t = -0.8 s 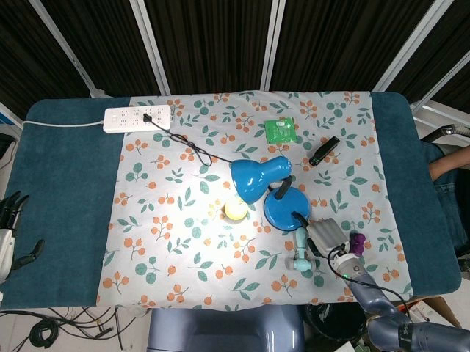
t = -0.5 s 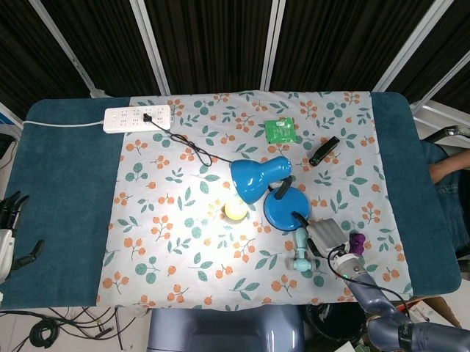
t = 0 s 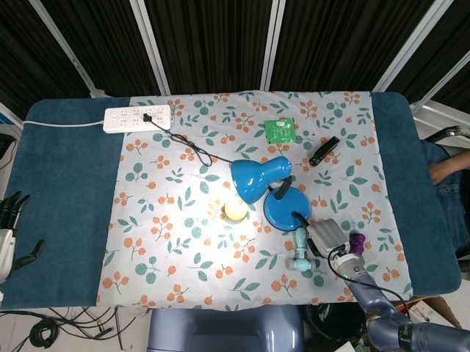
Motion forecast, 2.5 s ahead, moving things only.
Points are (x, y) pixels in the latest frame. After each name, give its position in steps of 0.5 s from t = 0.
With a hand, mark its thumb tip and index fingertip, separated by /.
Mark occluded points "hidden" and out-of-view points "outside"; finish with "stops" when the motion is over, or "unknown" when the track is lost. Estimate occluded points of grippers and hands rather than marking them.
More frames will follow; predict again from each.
right robot hand: (309, 240)/(294, 213) (309, 240)/(294, 213) (308, 239)/(294, 213) (315, 233)/(304, 201) (330, 231)/(323, 193) (369, 244)/(372, 201)

